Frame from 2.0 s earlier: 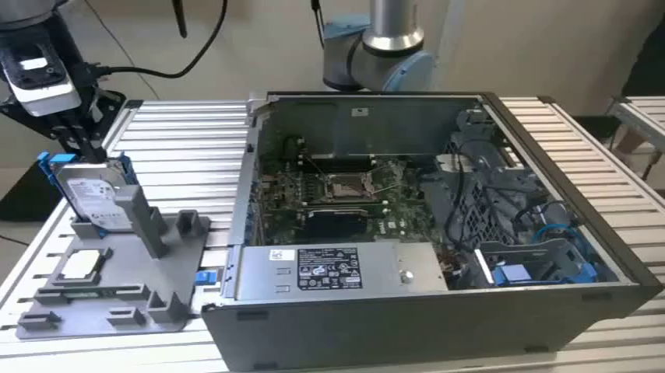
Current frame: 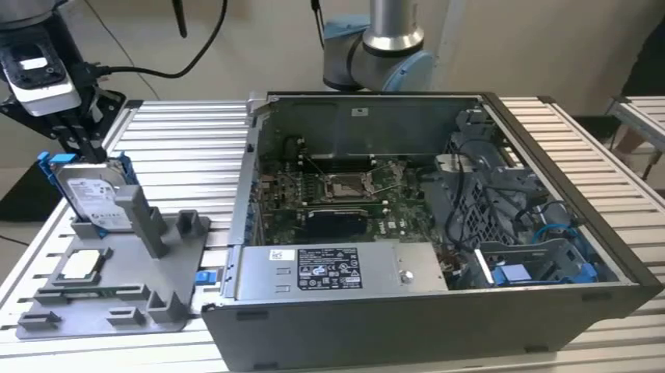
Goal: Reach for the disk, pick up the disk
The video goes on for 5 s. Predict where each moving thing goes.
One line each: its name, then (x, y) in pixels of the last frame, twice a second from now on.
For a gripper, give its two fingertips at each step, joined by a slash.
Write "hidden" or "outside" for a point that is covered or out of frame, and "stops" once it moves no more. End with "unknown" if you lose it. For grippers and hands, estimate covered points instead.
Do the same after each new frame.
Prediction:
gripper: (111, 172)/(111, 172) (112, 169)/(112, 169) (111, 159)/(111, 159) (98, 157)/(98, 157) (88, 158)/(88, 158) (81, 159)/(81, 159) (75, 159)/(75, 159) (70, 160)/(70, 160) (67, 160)/(67, 160) stops

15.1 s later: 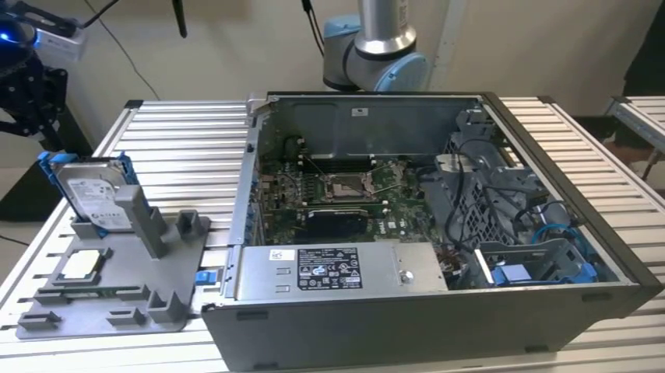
gripper: (62, 161)/(62, 161) (62, 162)/(62, 162) (62, 162)/(62, 162) (69, 147)/(51, 171) (74, 134)/(40, 178) (74, 134)/(40, 178) (74, 134)/(40, 178) (74, 134)/(40, 178) (74, 134)/(40, 178) (75, 136)/(42, 180) (78, 141)/(46, 185)

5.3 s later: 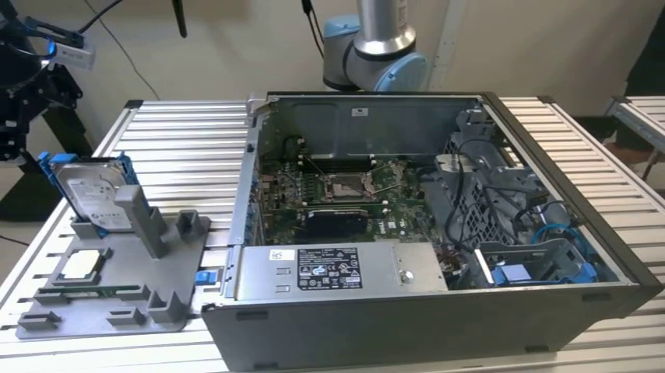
gripper: (80, 144)/(49, 188) (82, 148)/(52, 193) (83, 152)/(55, 196) (84, 155)/(58, 199) (86, 158)/(60, 202) (87, 160)/(62, 204) (88, 161)/(64, 205) (89, 164)/(66, 208) (92, 168)/(69, 212) (94, 172)/(73, 216) (97, 173)/(76, 217)

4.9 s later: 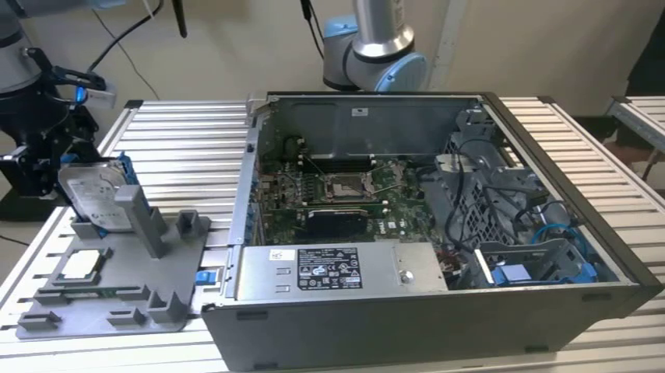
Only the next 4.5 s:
gripper: (97, 173)/(76, 217) (98, 172)/(78, 216) (99, 172)/(80, 217) (100, 173)/(81, 218) (100, 174)/(82, 218) (100, 174)/(82, 219) (96, 201)/(96, 201) stops

